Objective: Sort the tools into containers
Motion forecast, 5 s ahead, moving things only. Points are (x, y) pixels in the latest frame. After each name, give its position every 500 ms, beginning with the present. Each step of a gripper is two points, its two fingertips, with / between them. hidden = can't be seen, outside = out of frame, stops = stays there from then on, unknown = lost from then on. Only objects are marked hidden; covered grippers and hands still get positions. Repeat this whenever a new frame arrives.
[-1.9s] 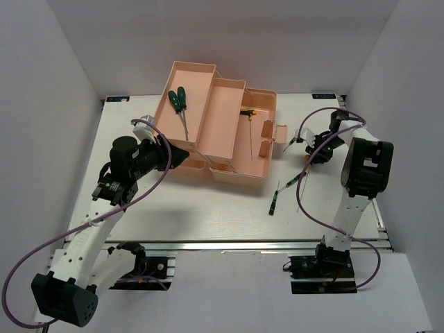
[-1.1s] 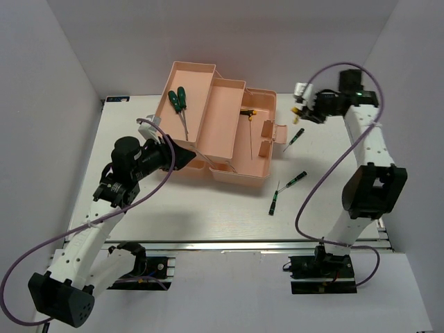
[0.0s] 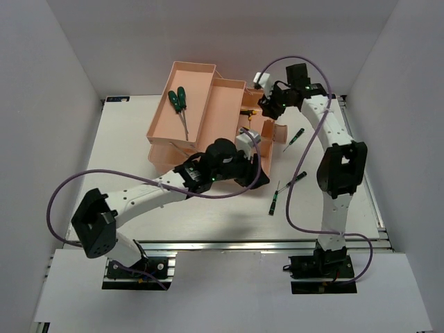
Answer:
small black-green screwdriver: (274, 200) (274, 200) (274, 200) (273, 198) hidden hidden (221, 129) stops
small black-green screwdriver: (292, 182) (292, 182) (292, 182) (294, 183) (294, 183) (294, 183) (294, 183) (294, 183) (297, 182) (296, 136) (227, 117)
robot's left gripper: (261, 174)/(269, 179) (279, 199)/(287, 205) (269, 198)/(278, 203) (270, 205)/(272, 206) (275, 165)/(277, 166) (219, 118)/(223, 118) (214, 115)/(226, 116) (175, 136)/(189, 135) (160, 152)/(173, 149) (161, 157)/(174, 155) (163, 158)/(176, 156)
robot's right gripper: (264, 114)/(268, 104) (321, 136)/(340, 127) (317, 155)/(337, 147) (321, 153)/(342, 146) (327, 155)/(327, 155) (305, 171)/(317, 169) (298, 177)/(315, 184) (294, 178)/(304, 182) (301, 177)/(304, 179) (298, 125)/(302, 125) (227, 105)/(229, 106)

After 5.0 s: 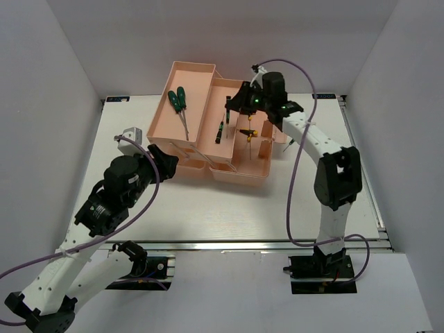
small black-green screwdriver: (221, 129) (221, 130) (226, 131) (232, 133) stops
small black-green screwdriver: (228, 116) (204, 139) stops
small black-green screwdriver: (294, 139) (294, 139) (294, 139) (294, 139) (297, 139) (299, 114) (230, 113) (218, 127) (210, 133) stops
robot's left gripper: (163, 159)/(176, 156) (160, 159)/(172, 156) (159, 162)/(172, 159) (161, 165)/(173, 161) (156, 169)/(168, 164) (156, 179)/(169, 173) (153, 185)/(166, 178) (151, 185)/(162, 179) (145, 187)/(152, 182) (131, 190)/(131, 190) (123, 198)/(125, 196)
robot's right gripper: (226, 105)/(229, 106) (261, 91)/(262, 91) (298, 124)/(309, 127) (295, 134)/(305, 135) (299, 135)/(301, 135) (301, 101)/(303, 102) (228, 104)/(230, 104) (218, 109)/(223, 109) (203, 182)/(197, 168) (168, 181)/(167, 165) (164, 169)/(164, 163)

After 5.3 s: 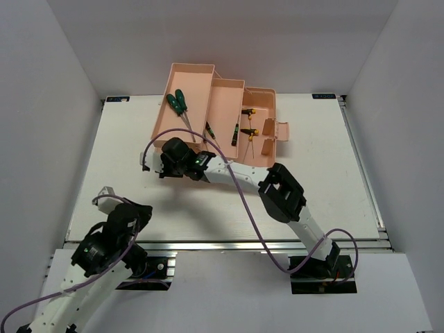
pink plastic toolbox: (218, 126) (230, 123) (231, 132) (232, 134) (233, 135) (242, 134) (246, 137) (243, 140) stops
small black-green screwdriver: (236, 132) (259, 126) (266, 140) (268, 139) hidden hidden hidden hidden hidden hidden hidden
small black-green screwdriver: (212, 134) hidden (262, 139) (265, 139) hidden hidden hidden hidden hidden hidden hidden
robot's left gripper: (148, 208)/(150, 206) (171, 212)/(174, 209) (175, 190)/(177, 187) (181, 145)/(182, 143) (186, 144)/(187, 142) (188, 119)/(189, 117) (230, 108)/(230, 106) (227, 120)/(228, 118) (212, 112)/(220, 110) (216, 122)/(224, 121) (217, 123)/(226, 122)
robot's right gripper: (168, 167)/(168, 167) (188, 162)/(188, 161) (198, 173)/(199, 173) (197, 185)/(199, 167) (215, 143)/(217, 137) (313, 124)/(313, 124) (291, 167)/(291, 167) (269, 164)/(269, 164) (297, 160)/(297, 160) (276, 152)/(276, 152) (271, 147)/(271, 147)

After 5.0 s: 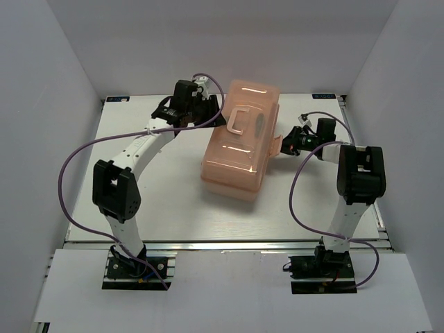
robot's left gripper: (217, 123)/(226, 122) (216, 120)/(225, 120) (215, 118)/(224, 118) (216, 118)/(225, 118) (217, 118)/(226, 118) (218, 118)/(227, 118) (218, 118)/(227, 118) (218, 118)/(226, 118) (218, 117)/(227, 117) (226, 118)/(234, 119) (224, 117)/(233, 118)

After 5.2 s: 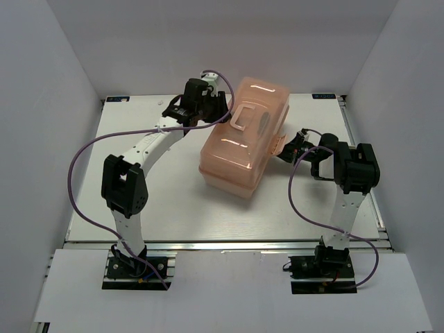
robot's right gripper: (270, 150)/(270, 150) (275, 142)/(275, 142) (276, 150)/(276, 150) (281, 149)/(281, 149) (282, 148)/(282, 148) (279, 137)/(279, 137) (278, 137)/(278, 137) (286, 125)/(286, 125) (292, 149)/(292, 149) (281, 150)/(281, 150) (276, 152)/(276, 152)

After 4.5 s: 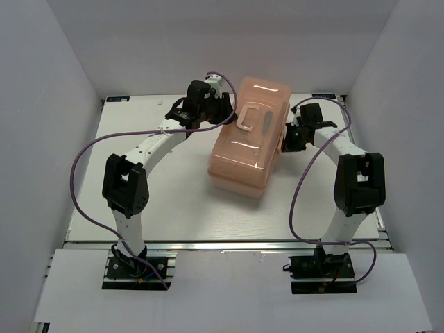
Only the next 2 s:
robot's left gripper: (229, 118)/(237, 119) (229, 118)/(237, 119) (222, 119)/(235, 118) (188, 110)/(206, 106) (171, 129)/(191, 129)
robot's right gripper: (281, 150)/(281, 150) (276, 152)/(276, 152) (286, 145)/(296, 146) (294, 135)/(314, 129) (293, 128)/(313, 127)

